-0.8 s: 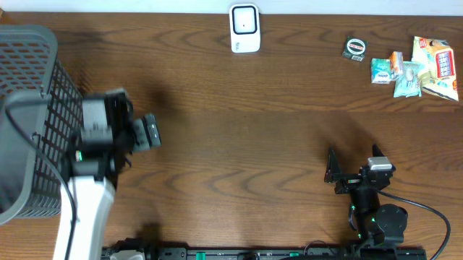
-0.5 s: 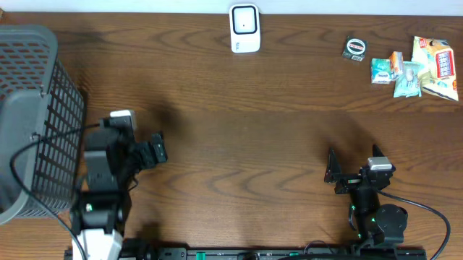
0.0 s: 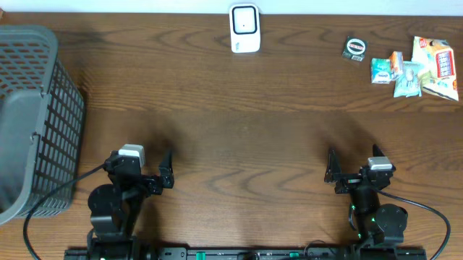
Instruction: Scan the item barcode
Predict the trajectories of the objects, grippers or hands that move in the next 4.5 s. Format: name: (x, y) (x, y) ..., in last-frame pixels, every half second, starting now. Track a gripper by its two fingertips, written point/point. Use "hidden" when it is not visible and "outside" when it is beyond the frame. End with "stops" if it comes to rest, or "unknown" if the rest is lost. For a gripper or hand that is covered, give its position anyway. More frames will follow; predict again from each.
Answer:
left gripper: (130, 147)/(171, 150) (130, 142)/(171, 148) (126, 143)/(168, 148) (123, 144)/(165, 147) stops

